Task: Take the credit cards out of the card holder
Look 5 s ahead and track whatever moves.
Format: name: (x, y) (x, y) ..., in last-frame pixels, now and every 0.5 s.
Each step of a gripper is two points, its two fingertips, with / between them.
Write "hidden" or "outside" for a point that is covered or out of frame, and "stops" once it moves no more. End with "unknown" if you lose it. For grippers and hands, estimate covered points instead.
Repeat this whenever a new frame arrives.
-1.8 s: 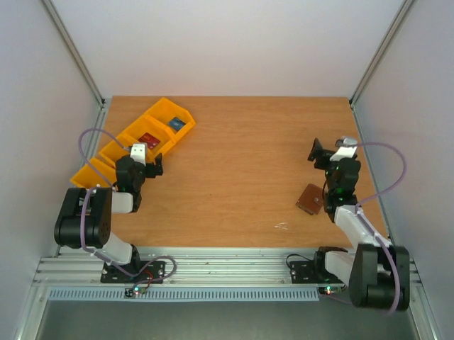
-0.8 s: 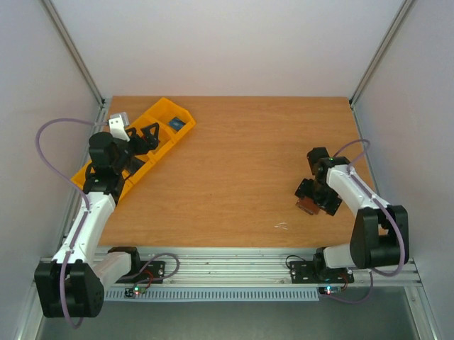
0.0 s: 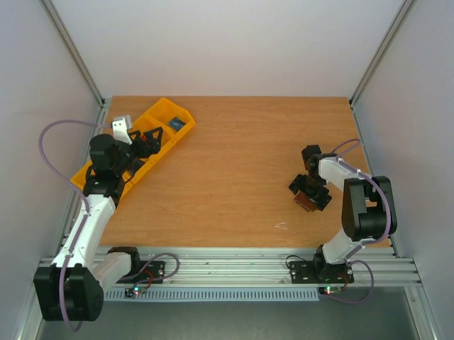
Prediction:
brown leather card holder: (309, 197) (307, 194) (290, 174) (238, 135) (213, 128) (210, 131) (206, 133) (204, 133) (203, 134) (204, 135) (206, 137)
robot's left gripper: (141, 131)/(162, 129) (141, 131)/(163, 129) (163, 132)/(183, 135) (194, 127)/(208, 135) (199, 128)/(209, 133) (206, 129)/(207, 129) (199, 129)/(200, 129) (200, 129)/(201, 130) (200, 130)/(201, 131) (200, 131)/(202, 131) (202, 133)/(204, 133)
robot's right gripper: (293, 194)/(317, 202) (295, 193)/(314, 199) (275, 173)/(293, 173) (216, 145)/(230, 132) (207, 146)/(219, 130) (205, 150)/(216, 133) (221, 151)/(233, 130) (207, 138)/(215, 126) (209, 132)/(213, 126) (214, 125)/(214, 125) (218, 125)/(218, 125)

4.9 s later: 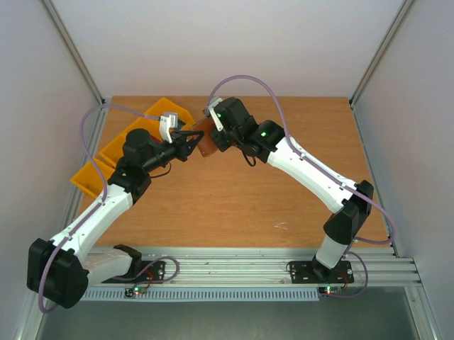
brown leather card holder: (205, 136) (213, 142) (217, 146) (217, 148) (216, 147) (215, 143) (215, 132) (214, 126) (208, 130) (206, 135) (208, 137)
robot's left gripper: (202, 132)/(203, 132) (211, 138)/(211, 140) (213, 140)/(213, 142) (213, 140)/(213, 142) (212, 140)/(212, 142) (208, 126)/(214, 135) (198, 124)/(215, 136) (200, 125)/(216, 139) (204, 130)/(207, 132) (205, 135)/(206, 136) (205, 137)/(206, 138)
robot's right gripper: (217, 125)/(217, 125) (230, 129)/(233, 120) (232, 147)/(233, 135) (227, 150)/(228, 136) (226, 152)/(226, 145) (223, 148)/(223, 148) (222, 135)/(222, 135) (225, 131)/(225, 131) (222, 135)/(222, 135) (210, 151)/(222, 130) (219, 136)/(219, 136)

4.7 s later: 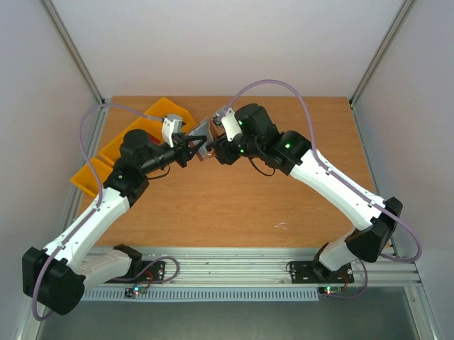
brown leather card holder: (204, 138) (211, 137) (217, 137) (222, 137) (224, 140) (221, 140) (218, 140) (215, 143) (209, 146) (205, 144) (208, 143)
red VIP credit card: hidden hidden hidden hidden hidden hidden (202, 140) (200, 143) (198, 143) stops
robot's left gripper: (205, 136)/(206, 137) (204, 135)/(209, 139) (202, 132)/(208, 138) (192, 127)/(201, 136) (195, 132)/(200, 140) (206, 138)/(211, 149) (213, 145)/(214, 148) (207, 144)/(208, 145) (186, 144)/(187, 145) (198, 146)/(198, 147) (204, 148)/(204, 148)
robot's right gripper: (208, 148)/(216, 134) (231, 133)/(231, 133) (228, 134)/(228, 134) (229, 144)/(229, 144) (232, 147)/(232, 146) (232, 147)/(232, 146) (227, 145)/(227, 145) (226, 153)/(228, 141) (218, 161)/(230, 138) (218, 160)/(228, 137) (219, 151)/(219, 150)

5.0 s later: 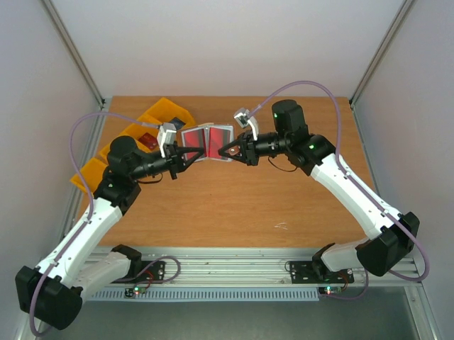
brown leather card holder: (209, 142) (212, 143) (202, 139) (203, 143) (211, 134) (212, 136) (214, 139) (215, 143) stops
red VIP credit card: (194, 144) (199, 144) (189, 141) (190, 144) (198, 137) (201, 139) (205, 142) (208, 145) stops
robot's left gripper: (203, 147)/(204, 149) (196, 143)/(199, 148) (190, 143)/(191, 144) (191, 147)/(191, 148) (199, 140)/(200, 141) (202, 142)/(202, 143) (202, 141)/(203, 144) (203, 143)/(203, 144) stops
robot's right gripper: (219, 151)/(219, 150) (224, 153)/(224, 152) (242, 138)/(246, 129) (209, 145)/(210, 137) (210, 138)/(211, 134) (210, 141)/(210, 141) (213, 141)/(213, 141) (218, 146)/(218, 146) (219, 147)/(219, 146) (219, 144)/(219, 143) (216, 146)/(217, 143)

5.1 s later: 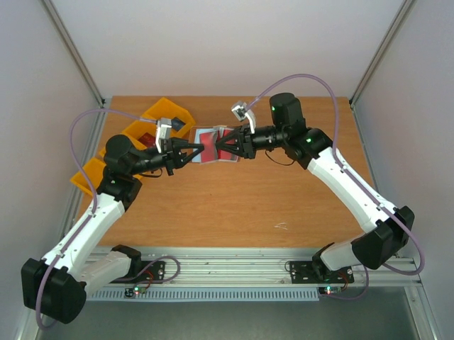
brown leather card holder: (214, 144) (215, 145) (217, 145) (219, 144) (219, 142) (222, 156) (223, 173) stops
red VIP credit card: (209, 146) (209, 147) (213, 147) (225, 145) (244, 139) (250, 141) (248, 146) (241, 145) (225, 145) (218, 138) (225, 120)
robot's left gripper: (204, 145)/(204, 146) (203, 144)/(203, 144) (203, 144)/(203, 145) (202, 144)/(203, 145) (201, 142)/(202, 142) (212, 154)/(212, 154) (207, 175)/(213, 171) (189, 173)/(202, 168) (190, 141)/(199, 155) (199, 139)/(203, 151) (186, 120)/(199, 135)
robot's right gripper: (215, 146)/(216, 143) (214, 145)/(214, 145) (221, 146)/(221, 146) (232, 144)/(232, 144) (252, 139)/(252, 139) (256, 140)/(256, 140) (253, 145)/(253, 145) (251, 140)/(251, 140) (231, 142)/(231, 142) (217, 139)/(217, 139) (222, 103)/(222, 103)

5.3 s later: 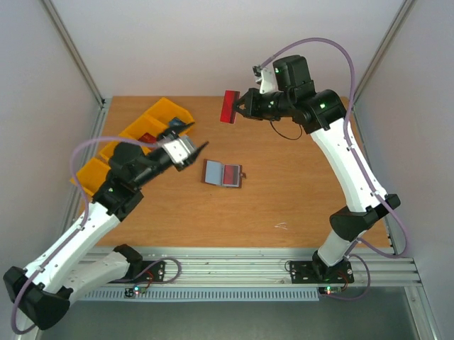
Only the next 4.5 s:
red VIP credit card: (230, 107) (222, 108) (208, 101) (189, 93) (206, 111) (216, 117) (231, 127) (219, 138) (209, 135) (187, 124)
robot's left gripper: (196, 123)/(208, 141) (221, 114)/(225, 124) (215, 109)/(215, 109) (193, 99)/(193, 99) (201, 110)/(201, 110) (188, 110)/(201, 127) (206, 129)/(211, 138) (210, 139)/(212, 139) (209, 142)/(209, 142) (167, 138)/(167, 138)
robot's right gripper: (231, 105)/(231, 105) (222, 108)/(222, 108) (213, 109)/(225, 105) (229, 125)/(237, 94) (220, 119)/(221, 103) (237, 101)/(237, 101) (238, 125)/(238, 125) (229, 133)/(229, 133) (234, 129)/(246, 120) (268, 122)/(293, 110)

